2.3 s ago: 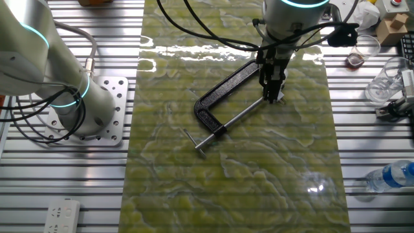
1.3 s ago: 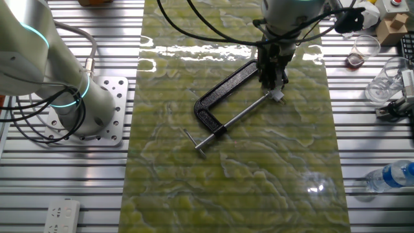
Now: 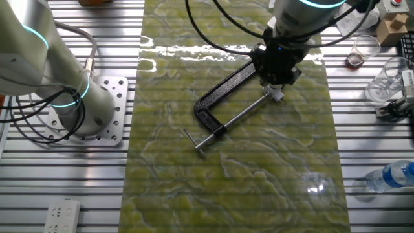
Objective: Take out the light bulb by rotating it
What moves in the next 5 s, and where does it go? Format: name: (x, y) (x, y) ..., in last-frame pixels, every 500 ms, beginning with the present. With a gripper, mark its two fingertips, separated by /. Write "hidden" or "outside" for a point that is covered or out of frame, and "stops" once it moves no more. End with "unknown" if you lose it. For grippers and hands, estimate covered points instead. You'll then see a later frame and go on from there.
gripper: (265, 83)/(265, 83) (273, 77)/(273, 77) (284, 70)/(284, 70) (284, 67)/(285, 68) (279, 66)/(289, 72) (278, 66)/(291, 74) (279, 67)/(291, 74) (277, 65)/(292, 74) (274, 63)/(292, 75) (270, 66)/(288, 77) (270, 70)/(288, 81)

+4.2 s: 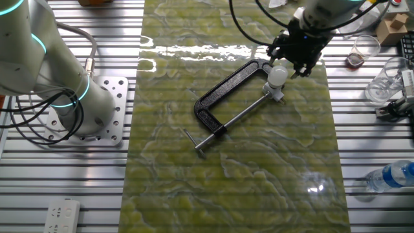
gripper: (272, 64)/(291, 75) (271, 68)/(289, 79) (270, 71)/(288, 81) (269, 72)/(287, 82) (269, 73)/(287, 82) (267, 74)/(286, 81) (266, 74)/(285, 81) (265, 75)/(284, 81) (267, 76)/(285, 82) stops

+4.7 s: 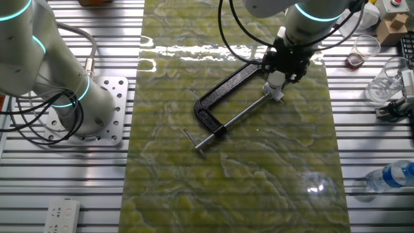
black C-clamp: (234, 102) (234, 102) (234, 102) (231, 97) (229, 94) stops

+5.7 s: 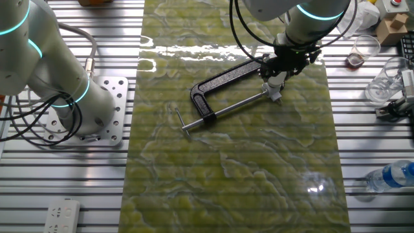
gripper: (267, 79)/(282, 78) (266, 78)/(285, 78) (266, 75)/(285, 80) (268, 72)/(284, 83) (270, 70)/(282, 86) (271, 70)/(281, 86) stops

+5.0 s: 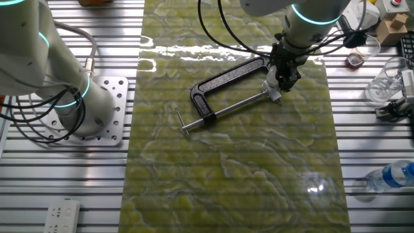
gripper: (273, 70)/(279, 88) (273, 73)/(278, 86) (272, 73)/(280, 85) (269, 75)/(282, 84) (268, 76)/(282, 81) (267, 77)/(282, 79) (267, 77)/(282, 80) (265, 75)/(284, 81) (268, 72)/(283, 84) (271, 70)/(280, 86) (272, 70)/(278, 87)

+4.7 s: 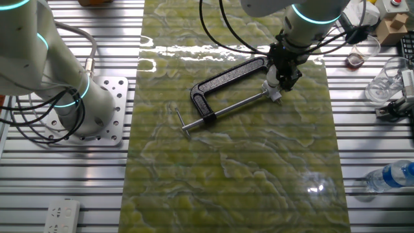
gripper: (272, 70)/(279, 87) (273, 70)/(278, 87) (273, 71)/(278, 86) (272, 73)/(278, 85) (270, 74)/(280, 84) (268, 75)/(281, 83) (267, 77)/(282, 81) (267, 78)/(282, 79) (267, 77)/(282, 79) (263, 74)/(288, 80) (264, 71)/(288, 84)

